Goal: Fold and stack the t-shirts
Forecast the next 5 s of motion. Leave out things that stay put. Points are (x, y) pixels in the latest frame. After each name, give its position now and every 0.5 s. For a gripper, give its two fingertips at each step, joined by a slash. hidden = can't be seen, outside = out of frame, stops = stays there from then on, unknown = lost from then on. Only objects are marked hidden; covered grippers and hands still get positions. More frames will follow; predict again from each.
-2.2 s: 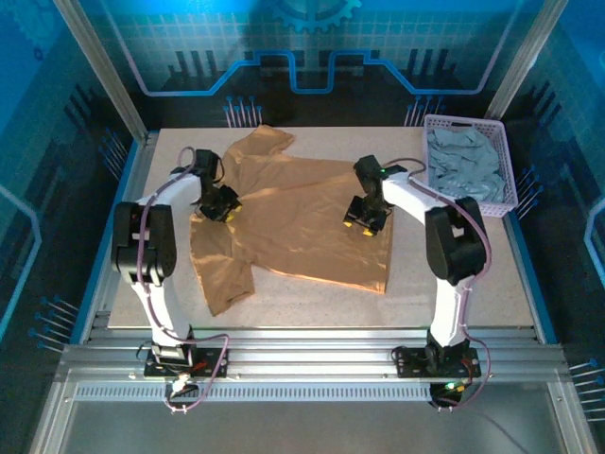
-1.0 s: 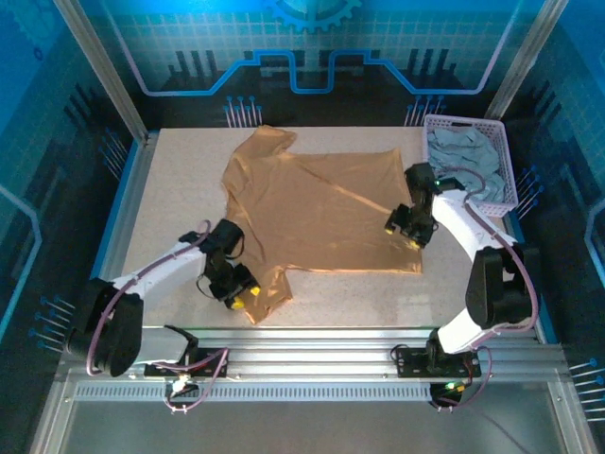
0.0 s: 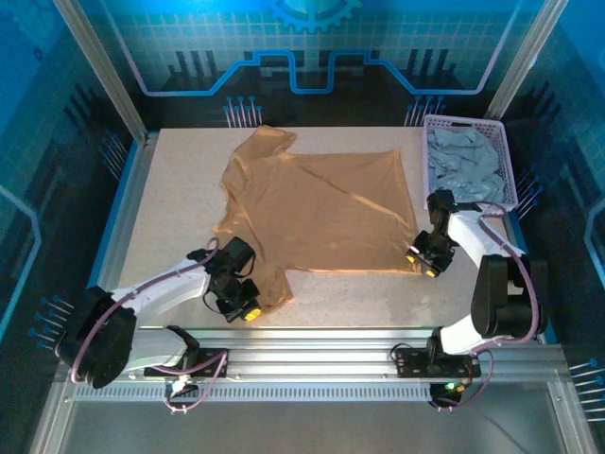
tan t-shirt: (310, 219) (310, 219) (312, 213) (314, 207) (316, 201) stops
robot's left gripper: (255, 315)/(256, 315) (251, 319)/(251, 318) (253, 322)/(254, 322) (267, 256)/(267, 256) (266, 184)/(267, 184) (265, 173)/(266, 173) (259, 172)/(259, 172) (257, 173)/(257, 173) (254, 172)/(254, 172) (250, 169)/(250, 169) (233, 193)/(247, 183)
robot's right gripper: (414, 261)/(427, 271) (413, 268)/(422, 275) (417, 271)/(417, 271) (416, 265)/(417, 265) (416, 237)/(416, 237) (414, 225)/(414, 226) (412, 222)/(413, 222) (411, 217)/(412, 218) (408, 213)/(420, 219) (405, 219)/(407, 220) (400, 217)/(408, 221)

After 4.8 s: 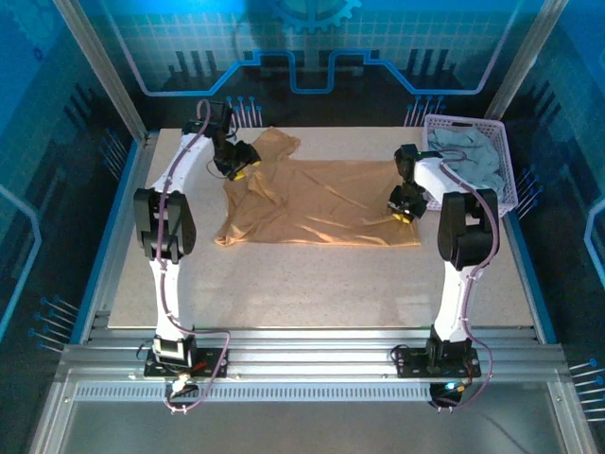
tan t-shirt: (315, 197) (315, 197) (315, 197) (315, 197) (312, 204) (308, 215) stops
robot's left gripper: (243, 174)/(256, 165) (217, 241)/(228, 231) (218, 251)/(221, 240) (225, 244)/(225, 243) (211, 245)/(211, 245) (203, 259)/(204, 256) (212, 246)/(217, 237) (224, 247)/(226, 244) (211, 240)/(215, 236) (273, 194)/(282, 190) (279, 209)/(289, 207)
robot's right gripper: (400, 218)/(404, 220) (404, 227)/(414, 232) (410, 242)/(421, 248) (409, 243)/(420, 250) (414, 241)/(415, 241) (414, 267)/(414, 267) (405, 252)/(414, 255) (393, 259)/(398, 260) (397, 255)/(404, 257) (357, 211)/(367, 217) (352, 210)/(361, 215)

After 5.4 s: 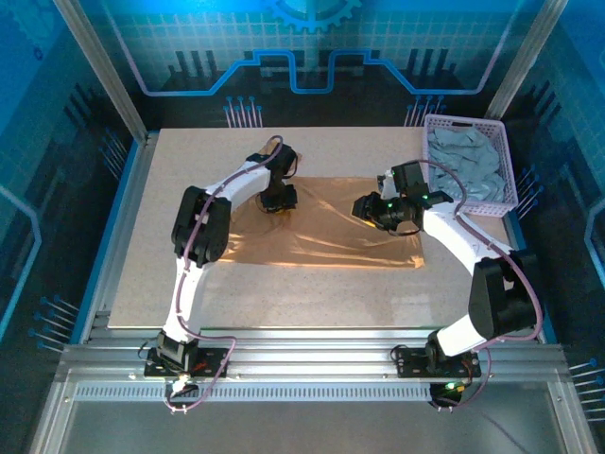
tan t-shirt: (312, 216) (312, 216) (312, 216) (312, 216) (313, 215) (307, 221) (294, 245) stops
robot's left gripper: (282, 211)/(288, 210) (287, 210)/(287, 210) (288, 206)/(288, 206) (283, 210)/(297, 211) (233, 243)/(239, 240) (217, 260)/(221, 256) (208, 287)/(211, 283) (219, 183)/(228, 174) (236, 172)/(247, 164) (237, 167)/(250, 158) (243, 172)/(256, 165)
robot's right gripper: (352, 213)/(361, 218) (353, 217)/(362, 222) (353, 217)/(362, 222) (356, 221)/(365, 226) (389, 252)/(397, 257) (385, 256)/(395, 260) (382, 282)/(393, 286) (375, 204)/(390, 210) (381, 193)/(395, 197) (389, 196)/(394, 198) (391, 198)/(391, 198)

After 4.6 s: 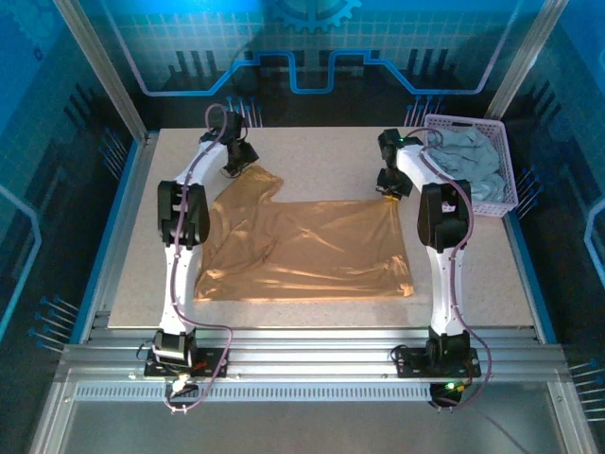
tan t-shirt: (294, 245) (294, 245) (294, 245) (295, 244) (298, 252) (302, 265) (302, 267) (302, 268) (302, 268) (305, 268) (313, 270)
robot's left gripper: (238, 168)/(251, 160) (244, 173)/(256, 167) (247, 177)/(247, 177) (234, 167)/(234, 167) (221, 198)/(221, 198) (204, 247)/(204, 247) (204, 262)/(204, 262) (203, 276)/(203, 275) (197, 279)/(209, 273) (231, 253)/(238, 249) (226, 255)/(233, 250)
robot's right gripper: (391, 197)/(393, 198) (390, 198)/(390, 198) (387, 199)/(388, 199) (388, 194)/(389, 194) (395, 202)/(395, 203) (405, 232)/(405, 233) (405, 245)/(405, 245) (407, 251)/(407, 251) (408, 247)/(421, 251) (391, 257)/(396, 258) (411, 272)/(415, 274)

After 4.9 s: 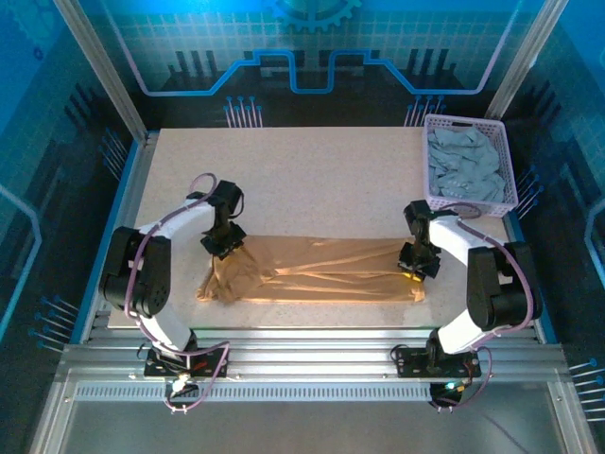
robot's left gripper: (227, 255)/(234, 250) (227, 241)/(235, 235) (206, 244)/(212, 239) (212, 266)/(220, 260) (215, 257)/(215, 257) (215, 269)/(216, 269) (212, 249)/(213, 248) (209, 239)/(216, 234) (233, 245)/(246, 239) (243, 255)/(251, 252) (248, 263)/(249, 263)
robot's right gripper: (410, 275)/(414, 277) (380, 255)/(386, 257) (380, 256)/(388, 258) (371, 244)/(380, 247) (370, 245)/(379, 248) (368, 249)/(376, 251) (368, 249)/(376, 251) (368, 249)/(376, 251) (365, 242)/(374, 244) (357, 234)/(368, 235) (358, 236)/(368, 238)

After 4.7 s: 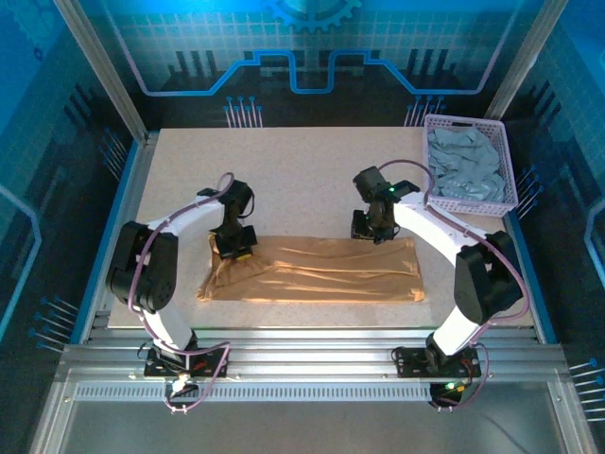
tan t-shirt: (313, 270) (313, 270) (313, 270) (313, 270) (313, 270) (313, 270) (313, 270) (314, 266) (323, 248) (330, 228) (324, 227)
robot's left gripper: (246, 257)/(246, 257) (254, 279)/(254, 278) (249, 284)/(258, 280) (216, 270)/(227, 263) (223, 261)/(225, 261) (216, 256)/(217, 256) (207, 261)/(218, 257) (228, 268)/(236, 262) (250, 227)/(256, 221) (293, 164)/(296, 158) (278, 149)/(283, 141)
robot's right gripper: (357, 236)/(368, 238) (358, 237)/(368, 238) (360, 243)/(370, 244) (361, 249)/(371, 250) (361, 249)/(371, 250) (361, 248)/(371, 250) (362, 248)/(372, 250) (380, 258)/(388, 260) (384, 256)/(392, 259) (359, 270)/(367, 276) (344, 235)/(353, 240)

